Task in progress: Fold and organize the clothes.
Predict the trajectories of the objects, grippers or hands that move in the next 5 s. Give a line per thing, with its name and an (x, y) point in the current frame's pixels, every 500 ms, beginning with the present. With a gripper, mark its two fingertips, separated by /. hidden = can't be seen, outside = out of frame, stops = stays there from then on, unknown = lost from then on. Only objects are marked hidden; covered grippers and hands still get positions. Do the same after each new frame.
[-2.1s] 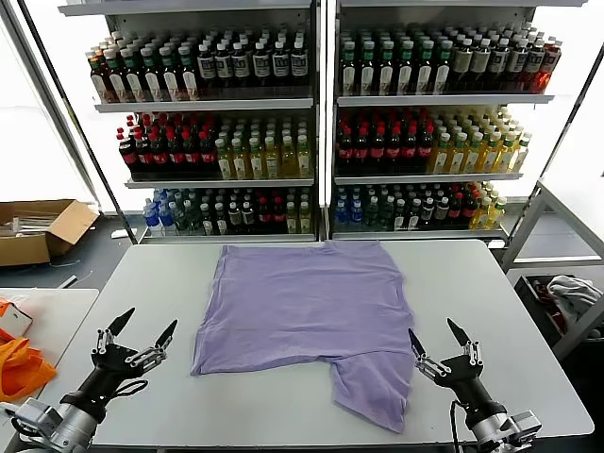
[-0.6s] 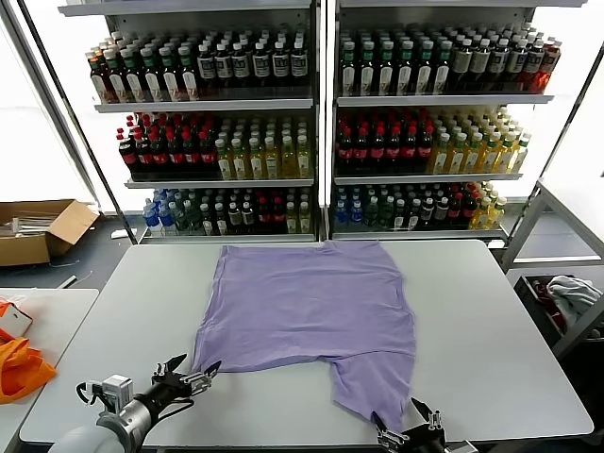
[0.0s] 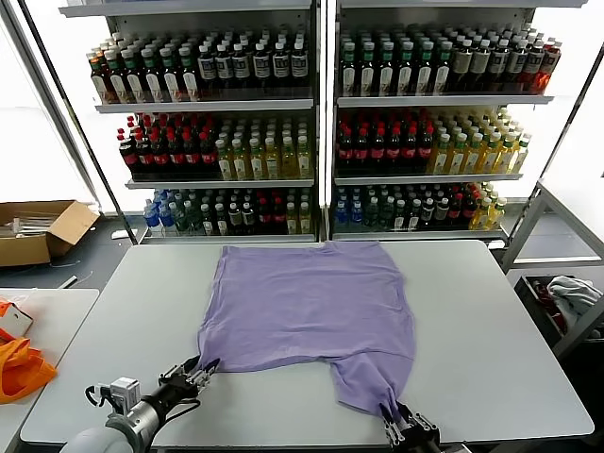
purple T-shirt: (315, 315) (314, 317) (309, 325) (306, 323) (305, 310) (304, 299) (302, 298) (302, 298) (302, 298) (304, 298) (308, 302)
robot's left gripper: (204, 360)/(221, 362) (212, 362)/(214, 363) (194, 360)/(196, 360) (190, 367)/(192, 367) (196, 336)/(198, 336) (208, 308)/(210, 309) (196, 298)/(208, 299) (184, 311)/(214, 317) (187, 321)/(218, 325) (192, 324)/(213, 327) (207, 335)/(210, 335)
robot's right gripper: (392, 412)/(383, 416) (384, 407)/(382, 408) (388, 412)/(385, 413) (390, 376)/(387, 378) (395, 320)/(393, 320) (384, 291)/(381, 292) (384, 277)/(367, 282) (411, 293)/(376, 302) (413, 330)/(380, 334) (399, 341)/(387, 342) (396, 351)/(393, 351)

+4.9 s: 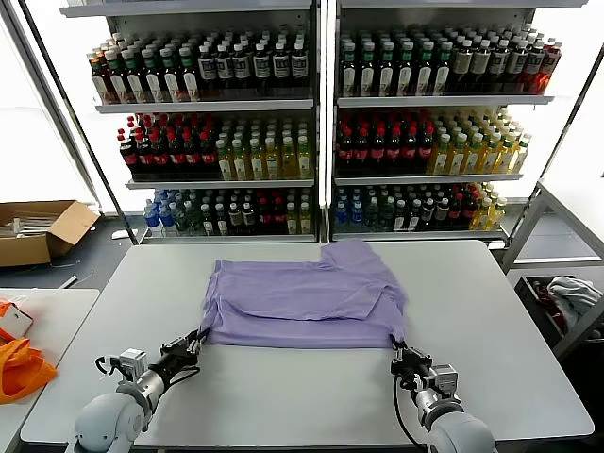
purple T-shirt: (308, 300) (308, 315) (308, 339) (307, 343) (306, 346) (306, 347) (306, 347) (306, 347) (306, 347) (304, 348) (303, 344)
robot's left gripper: (205, 332)/(211, 333) (205, 351)/(207, 351) (188, 382)/(191, 382) (154, 376)/(176, 378) (147, 340)/(184, 348) (164, 316)/(195, 324) (176, 304)/(205, 309) (194, 296)/(222, 301) (204, 302)/(223, 306) (212, 301)/(215, 301) (207, 287)/(209, 288)
robot's right gripper: (395, 349)/(392, 349) (402, 367)/(399, 368) (409, 390)/(403, 392) (441, 342)/(412, 350) (430, 282)/(396, 294) (393, 258)/(365, 269) (374, 259)/(348, 269) (370, 267)/(346, 275) (361, 277)/(351, 281) (355, 278)/(354, 279) (367, 269)/(365, 270)

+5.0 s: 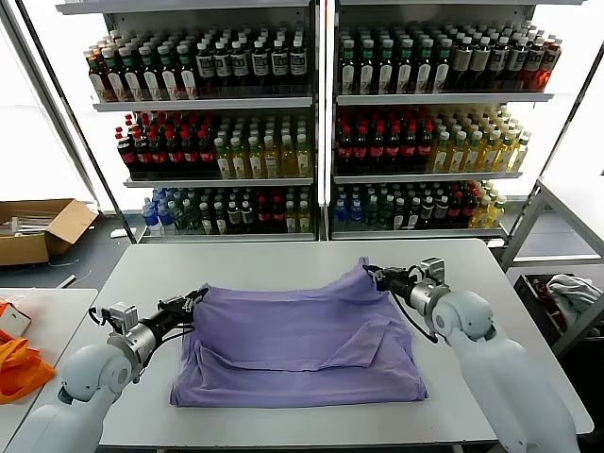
purple T-shirt: (303, 344) (302, 355) (304, 367) (303, 369) (303, 369) (303, 369) (302, 369) (234, 366) (196, 363) stops
robot's left gripper: (207, 287)/(209, 288) (204, 309)/(206, 309) (200, 339)/(203, 340) (164, 339)/(186, 343) (157, 352)/(196, 347) (173, 374)/(209, 364) (195, 375)/(208, 372) (148, 363)/(150, 363) (44, 309)/(47, 309) (138, 305)/(140, 305) (211, 327)/(216, 327)
robot's right gripper: (367, 269)/(365, 270) (376, 299)/(374, 300) (382, 342)/(379, 343) (411, 319)/(387, 330) (436, 328)/(400, 340) (447, 327)/(410, 338) (447, 319)/(410, 329) (442, 312)/(405, 323) (439, 309)/(401, 321) (441, 316)/(402, 328) (438, 318)/(399, 330)

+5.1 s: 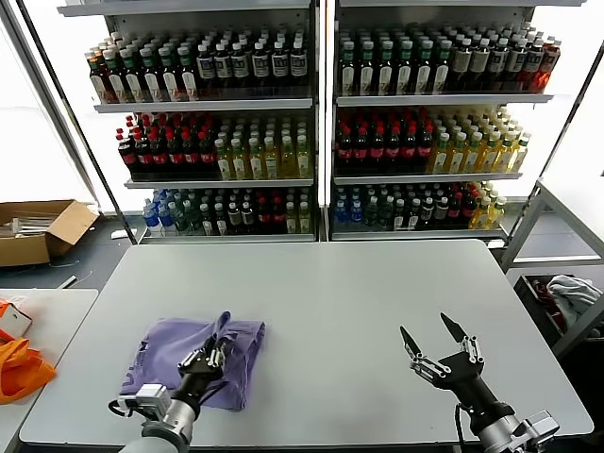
purple T-shirt: (193, 362) (193, 362) (193, 362) (193, 362) (195, 362) (186, 361) (123, 352) (77, 331) (170, 344) (231, 346) (242, 344)
robot's left gripper: (219, 331)/(227, 331) (214, 331)/(243, 331) (141, 317)/(178, 314) (128, 339)/(162, 331) (151, 347)/(173, 341) (155, 347)/(159, 345) (75, 327)/(78, 327) (59, 285)/(63, 285) (218, 339)/(221, 339) (279, 327)/(285, 326) (237, 315)/(260, 309)
robot's right gripper: (437, 318)/(398, 330) (438, 315)/(399, 327) (431, 314)/(392, 326) (429, 313)/(390, 325) (431, 312)/(392, 325) (425, 311)/(387, 324) (422, 308)/(384, 321) (420, 310)/(382, 323) (420, 315)/(381, 329) (410, 327)/(372, 340) (369, 338)/(334, 347)

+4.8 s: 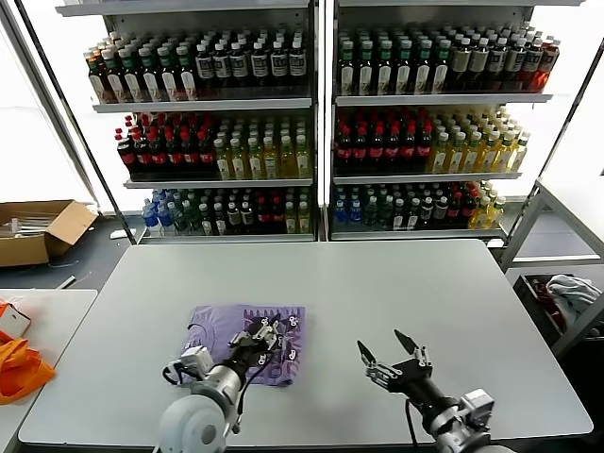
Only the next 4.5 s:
purple T-shirt: (242, 344) (242, 344) (245, 346) (270, 349) (305, 352) (311, 353) (316, 354) stops
robot's left gripper: (265, 319)/(281, 314) (206, 317)/(238, 308) (181, 320)/(215, 309) (163, 326)/(197, 312) (171, 327)/(205, 313) (171, 325)/(205, 312) (168, 328)/(203, 315) (164, 324)/(200, 313) (145, 300)/(182, 293) (123, 282)/(166, 283)
robot's right gripper: (392, 335)/(356, 345) (330, 346)/(296, 353) (299, 349)/(278, 354) (318, 350)/(315, 351) (377, 341)/(363, 347) (370, 326)/(335, 342) (333, 337)/(298, 352) (336, 319)/(300, 333) (402, 292)/(362, 299) (452, 295)/(410, 301)

